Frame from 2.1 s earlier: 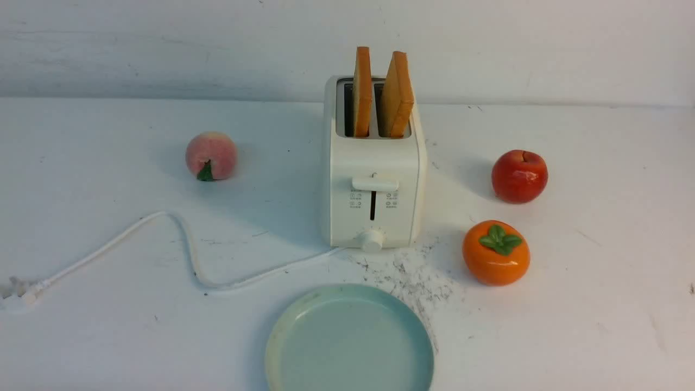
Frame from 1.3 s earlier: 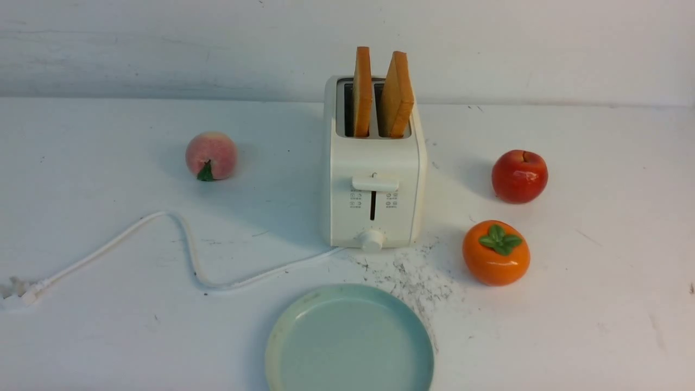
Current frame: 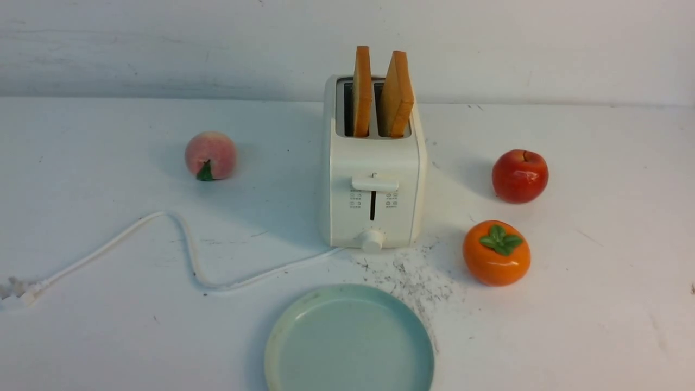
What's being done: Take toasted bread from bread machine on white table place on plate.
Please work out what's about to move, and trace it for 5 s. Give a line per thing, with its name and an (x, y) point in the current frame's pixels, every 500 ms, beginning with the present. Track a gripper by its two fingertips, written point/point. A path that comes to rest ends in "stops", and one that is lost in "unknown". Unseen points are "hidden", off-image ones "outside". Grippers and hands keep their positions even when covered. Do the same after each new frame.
toasted bread slice: (362, 101) (362, 101) (362, 101) (362, 101) (362, 101) (362, 101) (357, 101) (340, 65) (293, 100) (297, 192) (348, 278)
robot's left gripper: outside outside (55, 272)/(55, 272) (224, 182)/(224, 182) (311, 104)/(312, 103) (332, 86)/(372, 81) (341, 88)/(373, 85) (344, 74)/(349, 73) (262, 5)/(269, 5) (295, 239)/(301, 237) (350, 293)/(355, 292)

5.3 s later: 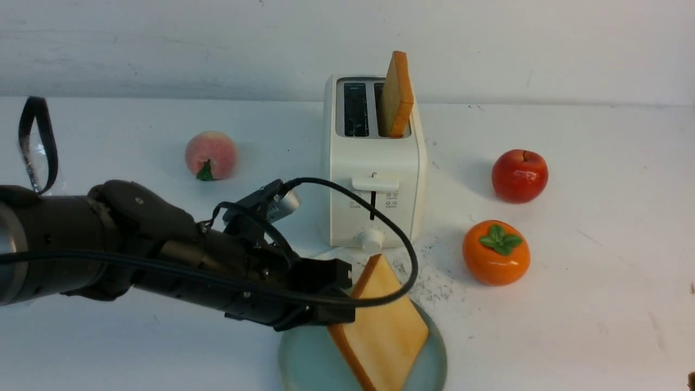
toasted bread slice: (379, 329) (373, 340) (366, 352) (364, 356) (364, 356) (364, 356) (364, 356) (364, 356) (364, 356) (357, 358) (340, 363)
toasted bread slice: (396, 102) (396, 102) (396, 102) (397, 101) (398, 99) (398, 97) (462, 51) (535, 147) (425, 244) (374, 302) (364, 328)
light green plate: (363, 354) (364, 354) (365, 353) (366, 353) (366, 353) (366, 353) (366, 353) (366, 353) (366, 353) (360, 354) (341, 358)
robot's left gripper: (348, 314)/(353, 313) (333, 332)/(344, 331) (267, 341)/(308, 352) (191, 258)/(191, 258) (138, 285)/(138, 285) (118, 303)/(118, 303) (112, 307)/(112, 307) (113, 306)/(113, 306) (127, 310)/(127, 310) stops
robot's right gripper: outside outside (692, 387)/outside (623, 229)/(633, 230) (445, 117)/(466, 118) (388, 84)/(413, 90) outside (568, 117)/(577, 118) (429, 249)/(435, 252) (392, 297)/(398, 299) (389, 325)/(398, 328)

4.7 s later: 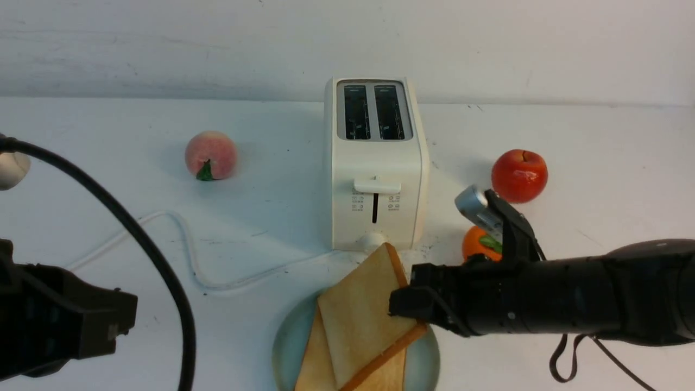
toasted bread slice: (352, 358) (335, 364) stops
toasted bread slice: (371, 319) (359, 335) (352, 350) (355, 357) stops
light green plate: (356, 355) (335, 360) stops
robot's left gripper: (129, 310)/(129, 310) (128, 312)/(128, 312) (128, 312)/(128, 312) (128, 312)/(128, 312) (129, 309)/(129, 309) (136, 278)/(136, 278) (119, 282)/(119, 282) (100, 337)/(100, 337) (79, 300)/(80, 300) (20, 389)/(22, 389) outside
robot's right gripper: (390, 307)/(396, 309) (386, 336)/(406, 339) (371, 382)/(397, 380) outside/(437, 389) (568, 260)/(571, 259) outside outside outside stops

